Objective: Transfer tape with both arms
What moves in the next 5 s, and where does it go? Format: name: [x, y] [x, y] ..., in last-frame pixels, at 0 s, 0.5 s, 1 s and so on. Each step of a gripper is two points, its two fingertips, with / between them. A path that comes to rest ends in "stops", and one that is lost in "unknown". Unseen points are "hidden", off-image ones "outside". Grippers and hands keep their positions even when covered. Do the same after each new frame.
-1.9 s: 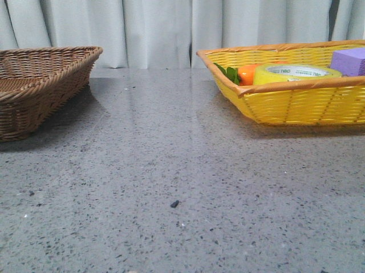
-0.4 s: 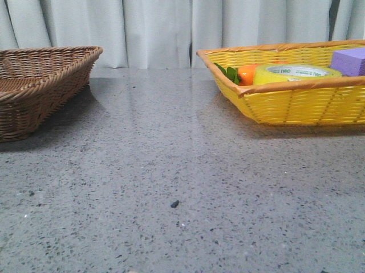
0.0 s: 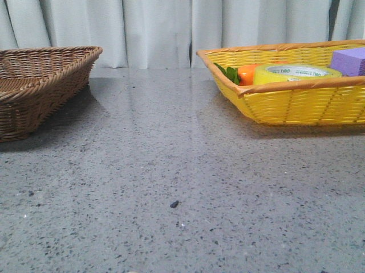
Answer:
yellow tape roll: [297, 90] [297, 90] [297, 90] [297, 90] [298, 91] [302, 91] [305, 91] [291, 26] [184, 28] [157, 88] [153, 106]
robot's right gripper: outside outside outside outside outside [287, 52]/[316, 53] [297, 69]/[305, 69] [299, 19]/[307, 19] outside [157, 72]/[165, 71] [150, 66]/[167, 63]

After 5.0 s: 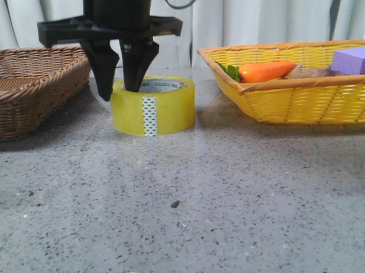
yellow tape roll: [153, 106] [153, 106] [152, 106] [152, 106] [144, 105] [135, 88] [95, 18] [0, 14] [3, 73] [6, 88] [7, 89]
robot's left gripper: outside outside outside [152, 70]/[175, 78] [162, 113]/[182, 123] [170, 114]/[178, 117] outside [2, 28]/[11, 29] [9, 64]/[22, 67] outside/[17, 47] outside
robot's right gripper: [150, 66]/[167, 63] outside outside outside outside outside outside outside outside outside outside

